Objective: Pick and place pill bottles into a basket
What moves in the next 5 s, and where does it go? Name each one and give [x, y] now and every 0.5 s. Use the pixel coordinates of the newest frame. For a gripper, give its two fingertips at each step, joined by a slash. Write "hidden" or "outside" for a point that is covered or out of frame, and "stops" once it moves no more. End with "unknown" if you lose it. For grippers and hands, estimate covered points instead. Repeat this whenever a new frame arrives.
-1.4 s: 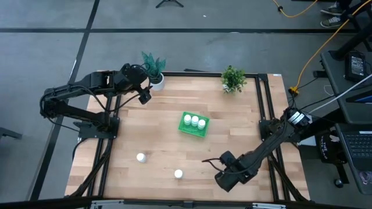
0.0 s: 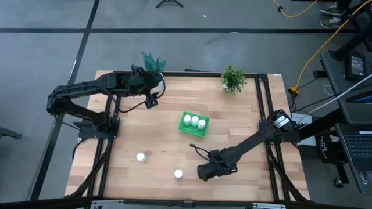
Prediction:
white pill bottle: [216, 174] hidden hidden hidden hidden [191, 113] [182, 111] stops
robot's left gripper: [154, 81]/[159, 92] [154, 82]/[159, 94] [154, 82]/[159, 94] [154, 82]/[159, 94] [161, 88]/[165, 99] [174, 100]/[172, 112] [177, 100]/[176, 113] [179, 103]/[177, 116] stops
robot's right gripper: [209, 176]/[221, 174] [210, 175]/[221, 172] [214, 176]/[220, 174] [211, 165]/[216, 163] [204, 142]/[208, 138] [190, 118]/[194, 114] [181, 115]/[184, 110] stops

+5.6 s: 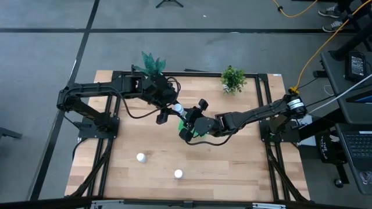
white pill bottle: [180, 110] [177, 109] [177, 110] [183, 116] [188, 122] [188, 122] [186, 121] [184, 121] [184, 122] stops
robot's left gripper: [180, 107]/[180, 114] [180, 109]/[179, 115] [177, 108]/[176, 115] [189, 112]/[189, 119] [188, 121]/[189, 127] [189, 121]/[191, 126] [187, 120]/[189, 125] [184, 120]/[186, 126] [183, 119]/[185, 124] [182, 119]/[185, 126] [180, 114]/[182, 122]
robot's right gripper: [178, 114]/[181, 109] [177, 117]/[183, 107] [197, 125]/[206, 114] [215, 121]/[227, 113] [240, 103]/[246, 91] [241, 108]/[244, 95] [236, 113]/[239, 99] [236, 111]/[239, 98] [236, 110]/[239, 96] [236, 110]/[239, 96] [230, 119]/[232, 104]

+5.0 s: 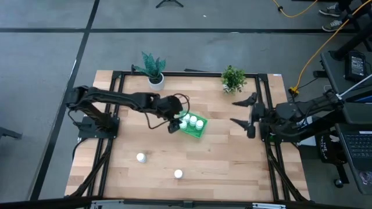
robot's left gripper: [180, 114]/[182, 122] [168, 99]/[172, 106] [150, 99]/[154, 106] [144, 96]/[148, 105] [140, 98]/[144, 106] [140, 103]/[144, 111] [140, 104]/[144, 112] [140, 104]/[144, 112] [140, 103]/[144, 111] [140, 103]/[144, 111] [143, 109]/[146, 116]
robot's right gripper: [230, 119]/[232, 104] [209, 135]/[207, 119] [179, 146]/[179, 129] [171, 170]/[174, 156] [176, 177]/[180, 164] [174, 180]/[178, 168] [174, 180]/[178, 168] [175, 177]/[179, 165] [180, 181]/[179, 170] [171, 176]/[173, 165] [175, 172]/[180, 161]

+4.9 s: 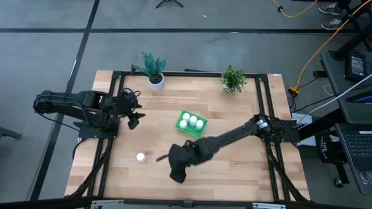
white pill bottle: [180, 178] hidden hidden hidden hidden hidden hidden hidden hidden [196, 129] [195, 127]
robot's left gripper: [142, 107]/[146, 115] [146, 110]/[149, 117] [146, 110]/[149, 117] [146, 110]/[149, 117] [146, 110]/[149, 118] [146, 111]/[149, 118] [146, 111]/[149, 118] [146, 109]/[149, 117] [146, 108]/[149, 116] [146, 105]/[150, 113] [148, 104]/[152, 110]
robot's right gripper: [174, 170]/[179, 158] [179, 175]/[184, 163] [180, 183]/[183, 171] [178, 185]/[180, 173] [177, 182]/[180, 170] [178, 179]/[180, 172] [181, 155]/[182, 148] [180, 128]/[183, 121] [185, 136]/[187, 129] [195, 131]/[197, 125] [194, 129]/[196, 123]

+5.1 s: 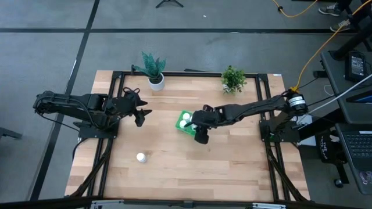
robot's left gripper: [148, 103]/[152, 110] [148, 103]/[152, 109] [148, 102]/[152, 109] [148, 102]/[152, 109] [148, 102]/[152, 109] [148, 102]/[153, 109] [148, 102]/[153, 109] [148, 103]/[152, 110] [141, 126]/[142, 134] [135, 145]/[137, 154] [138, 152]/[143, 162]
robot's right gripper: [194, 129]/[196, 123] [193, 130]/[194, 124] [191, 132]/[192, 126] [190, 130]/[191, 124] [189, 131]/[190, 125] [188, 131]/[189, 125] [187, 132]/[189, 123] [179, 125]/[181, 116] [189, 110]/[193, 98] [217, 114]/[223, 105] [218, 120]/[222, 111]

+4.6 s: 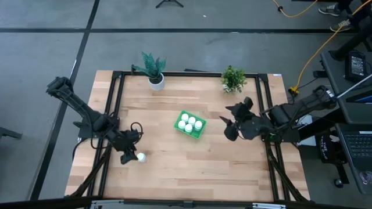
robot's left gripper: [137, 151]/[138, 159] [137, 151]/[142, 160] [139, 152]/[146, 161] [143, 155]/[147, 160] [143, 157]/[146, 161] [151, 153]/[153, 158] [169, 130]/[171, 135] [191, 128]/[191, 134] [196, 129]/[197, 135] stops

